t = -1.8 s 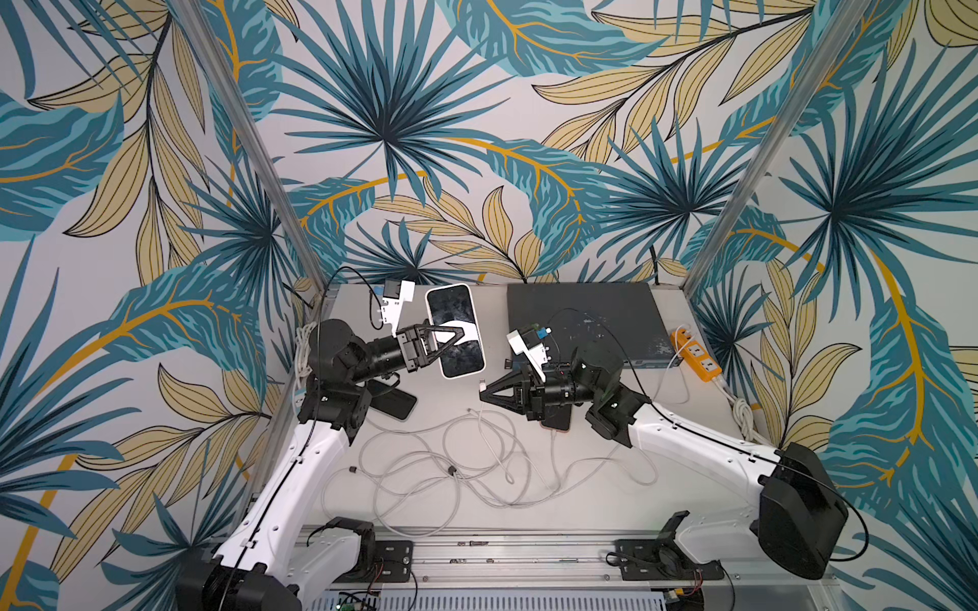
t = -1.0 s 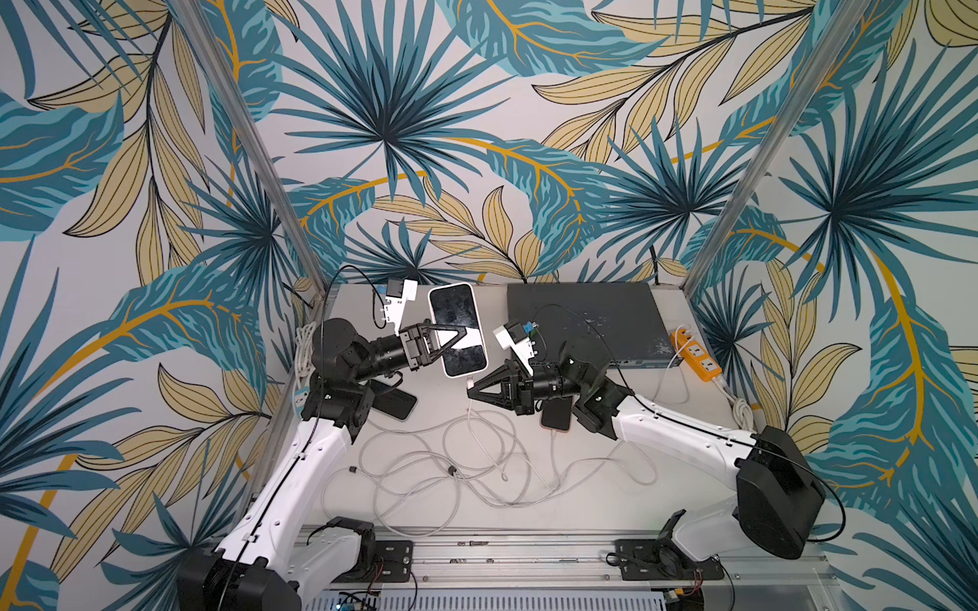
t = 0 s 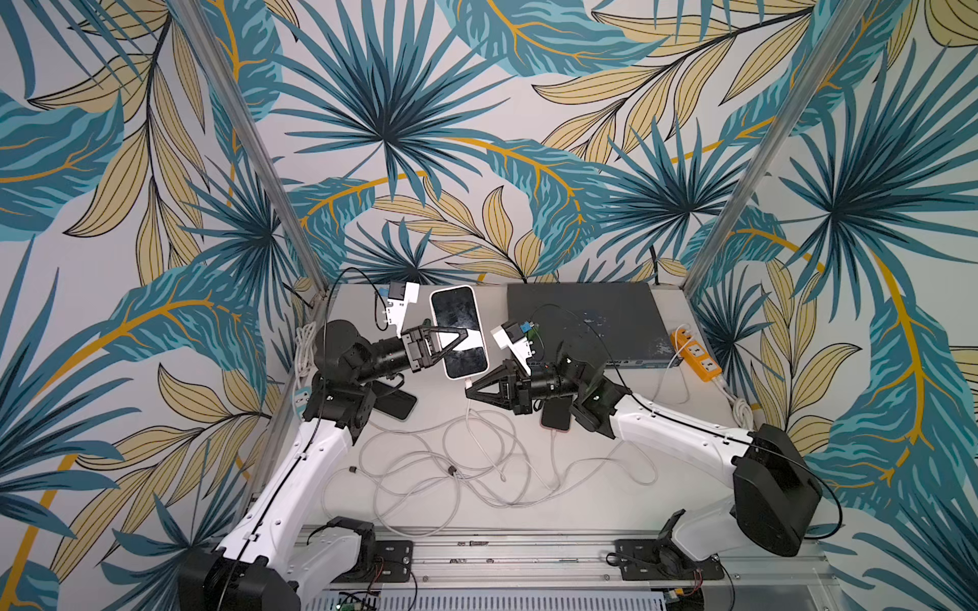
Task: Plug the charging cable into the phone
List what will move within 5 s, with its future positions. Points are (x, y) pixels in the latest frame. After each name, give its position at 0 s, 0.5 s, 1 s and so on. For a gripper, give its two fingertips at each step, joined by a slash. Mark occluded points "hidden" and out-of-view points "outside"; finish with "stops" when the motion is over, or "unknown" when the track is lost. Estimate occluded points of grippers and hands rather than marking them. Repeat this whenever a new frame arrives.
smartphone with white case: (458, 333) (458, 338) (461, 340) (465, 345) (470, 351) (475, 357) (478, 366) stops
left gripper: (469, 331)/(465, 338) (465, 339)/(460, 345) (466, 341)/(461, 347) (470, 347)/(465, 353) (473, 351)/(469, 358) (473, 353)/(470, 361) (477, 358)/(472, 370) (469, 358)/(460, 376) (429, 367)/(397, 391) (424, 371)/(389, 401) (419, 376)/(381, 411)
right gripper: (466, 391)/(468, 396) (466, 394)/(468, 399) (468, 394)/(470, 399) (471, 389)/(473, 394) (486, 385)/(487, 395) (514, 390)/(510, 405) (517, 393)/(509, 404) (512, 392)/(504, 402) (503, 390)/(495, 399) (513, 396)/(504, 406) (523, 403)/(513, 414)

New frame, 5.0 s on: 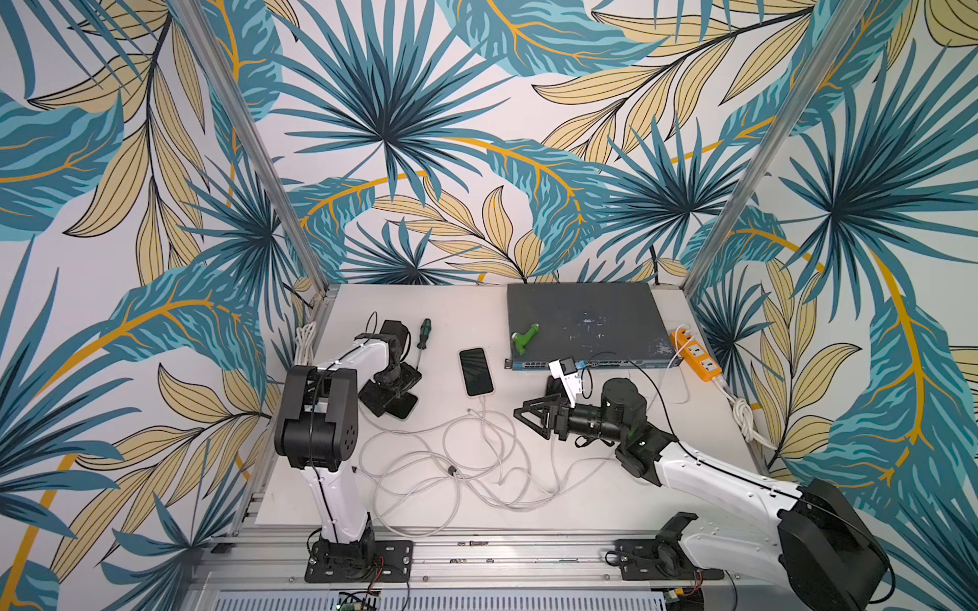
black smartphone with pale rim: (391, 400) (391, 400) (395, 390) (410, 360) (446, 361) (455, 368) (457, 369) (465, 370) (476, 361) (487, 353) (494, 346)
left gripper: (419, 376)/(381, 411) (417, 377)/(379, 412) (414, 371)/(379, 401) (423, 353)/(397, 374) (454, 359)/(448, 369) (463, 364)/(455, 374) (464, 364)/(457, 375) (471, 364)/(463, 374) (480, 358)/(473, 367) (488, 352)/(483, 360) (495, 347)/(491, 354)
right gripper: (523, 403)/(513, 414) (523, 403)/(513, 414) (520, 401)/(511, 411) (509, 387)/(502, 395) (485, 365)/(487, 374) (475, 370)/(477, 379) (475, 371)/(477, 380) (478, 375)/(480, 385) (489, 370)/(491, 380) (501, 366)/(502, 374) (509, 362)/(509, 369)

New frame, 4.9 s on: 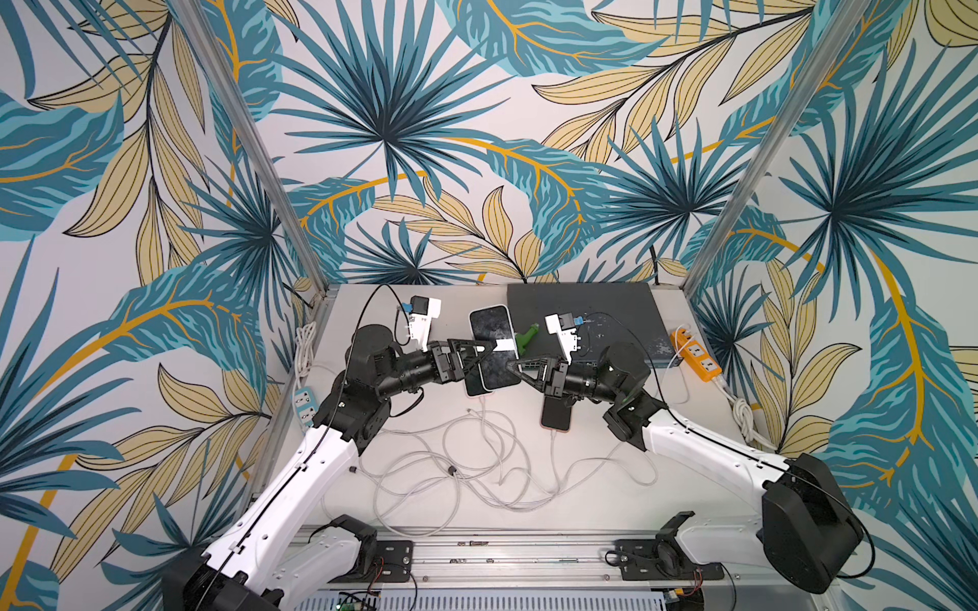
black smartphone with pale rim: (495, 347) (492, 345) (477, 346) (444, 353) (414, 363) (404, 381) stops
left gripper: (495, 347)/(491, 354) (495, 347)/(491, 354) (481, 349)/(476, 357) (446, 355)/(441, 364) (414, 364)/(410, 374) (402, 381)/(398, 392) stops
right gripper: (510, 362)/(510, 370) (505, 360)/(506, 368) (499, 368)/(501, 375) (492, 389)/(498, 396) (485, 407)/(493, 413) (474, 411)/(482, 415) (470, 410)/(478, 414) stops

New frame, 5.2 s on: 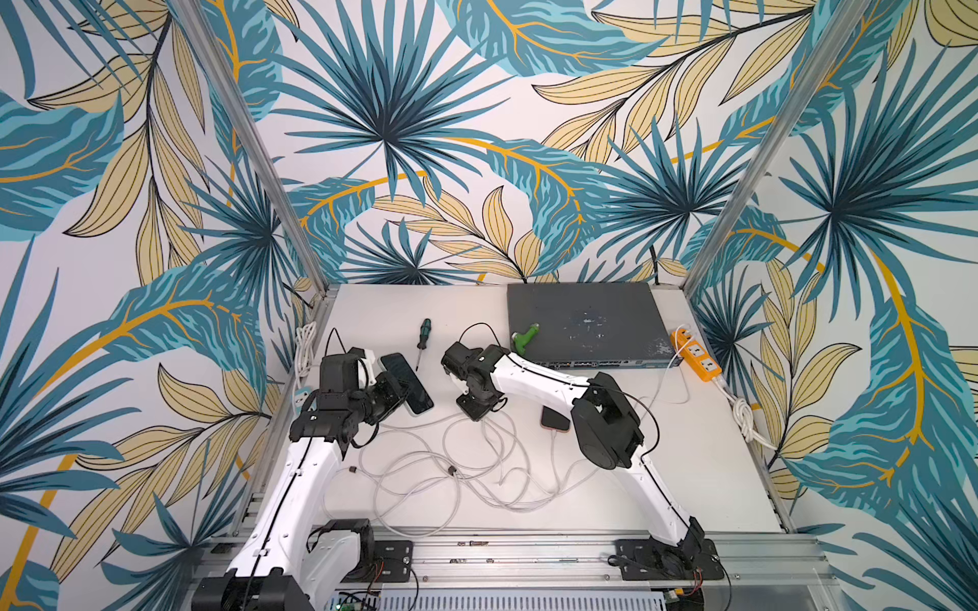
black smartphone with pale rim: (406, 383) (406, 382) (413, 371) stops
left gripper: (406, 383)/(400, 394) (408, 383)/(402, 393) (413, 372)/(408, 382) stops
right gripper: (469, 417)/(474, 420) (489, 365)/(494, 368) (515, 343)/(520, 346) (513, 369)/(518, 372) (503, 385)/(507, 388) stops

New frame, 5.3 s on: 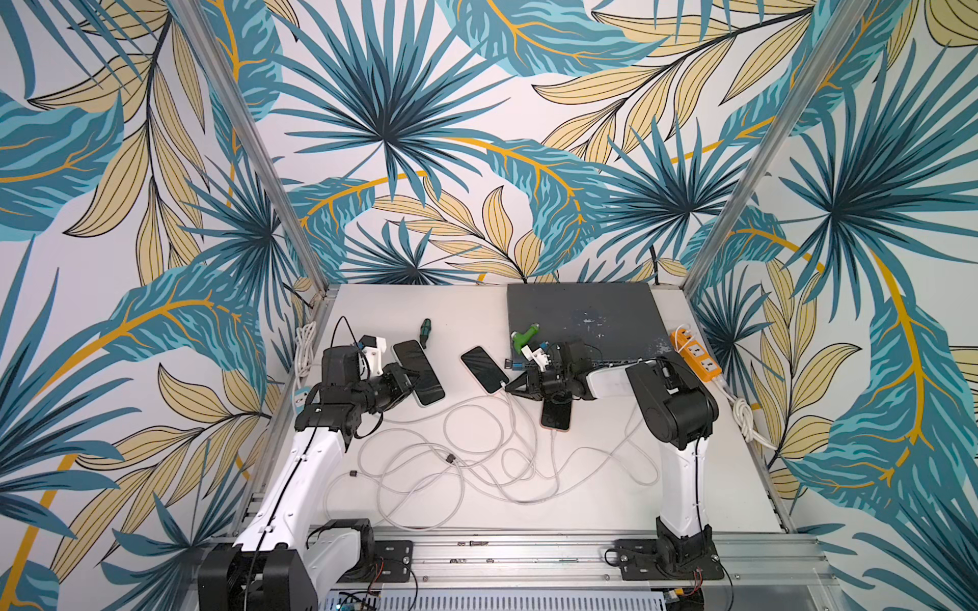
black smartphone with pale rim: (419, 371) (420, 371) (424, 355) (429, 327) (437, 318) (445, 310) stops
left gripper: (419, 373)/(414, 382) (420, 373)/(415, 382) (424, 357)/(419, 366) (432, 330)/(427, 339) (441, 321)/(436, 330) (450, 313)/(446, 321) stops
right gripper: (504, 386)/(506, 391) (507, 387)/(509, 392) (508, 384)/(509, 388) (498, 374)/(499, 379) (490, 367)/(491, 371) (481, 359)/(483, 364) stops

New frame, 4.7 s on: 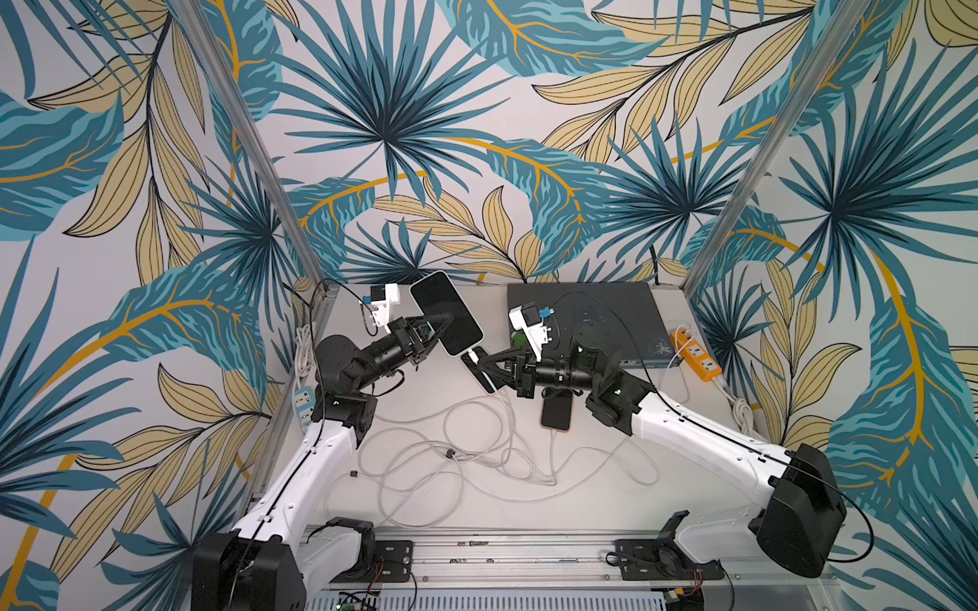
black smartphone with pale rim: (446, 313) (444, 312) (442, 313) (442, 313) (443, 314) (443, 315) (438, 330) (438, 356) (443, 382) stops
left gripper: (452, 316)/(448, 324) (450, 315)/(445, 322) (448, 316)/(444, 323) (448, 317)/(443, 325) (449, 318)/(444, 326) (449, 319)/(445, 327) (441, 334)/(436, 342) (436, 357)/(432, 367) (436, 376)/(430, 391) (432, 371)/(424, 393) (425, 370)/(419, 393)
right gripper: (477, 359)/(478, 364) (475, 359)/(477, 364) (473, 359)/(475, 364) (472, 359)/(473, 364) (471, 359)/(473, 364) (471, 359)/(472, 364) (493, 361)/(495, 371) (514, 371)/(514, 381) (533, 379)/(529, 385) (565, 373)/(560, 381) (623, 377)/(615, 389)

